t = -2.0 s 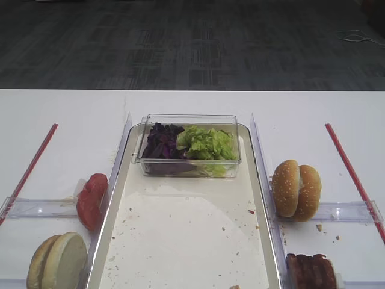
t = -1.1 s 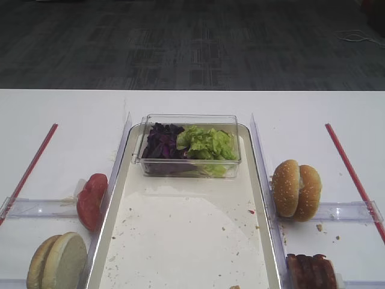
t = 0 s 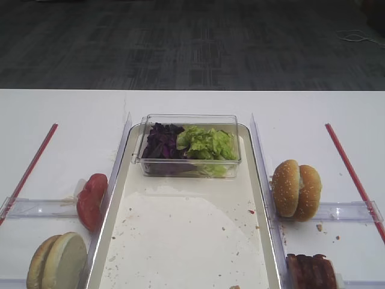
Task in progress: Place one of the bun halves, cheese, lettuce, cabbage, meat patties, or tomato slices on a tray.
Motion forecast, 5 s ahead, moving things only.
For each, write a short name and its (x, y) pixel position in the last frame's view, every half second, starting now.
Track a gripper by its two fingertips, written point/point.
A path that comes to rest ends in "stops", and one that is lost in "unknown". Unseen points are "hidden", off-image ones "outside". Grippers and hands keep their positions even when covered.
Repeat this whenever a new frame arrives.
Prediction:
plain bottom bun half: (64, 265) (64, 265) (64, 265) (64, 265) (64, 265) (64, 265) (64, 265) (63, 266) (63, 266) (64, 263) (68, 239)
black robot gripper: outside outside outside outside (43, 251)/(10, 241) (83, 269)/(29, 261) (94, 278)/(36, 270) (87, 282)/(36, 275) (76, 281)/(42, 276) (65, 275)/(49, 270) (68, 244)/(53, 240)

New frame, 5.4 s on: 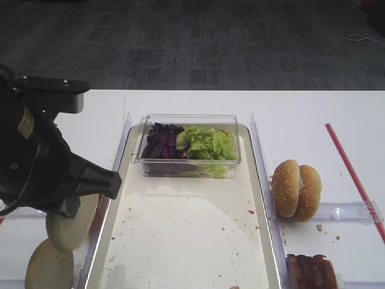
plain bottom bun half: (72, 218) (114, 197) (148, 193) (171, 214) (184, 228) (192, 238) stops
black robot gripper: (71, 217)/(57, 213) (112, 199)/(98, 196) (146, 197)/(133, 195) (170, 217)/(156, 216) (181, 226)/(161, 227) (186, 229)/(155, 233) (190, 223)/(154, 228) (194, 182)/(155, 188) (150, 178)/(114, 180) (82, 202)/(55, 197) (57, 205)/(35, 199)

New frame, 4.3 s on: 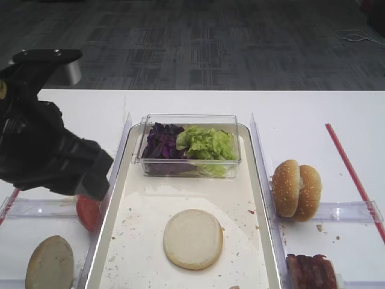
black robot gripper: (100, 200)/(70, 194) (59, 205)/(36, 199) outside outside outside outside outside outside outside outside outside

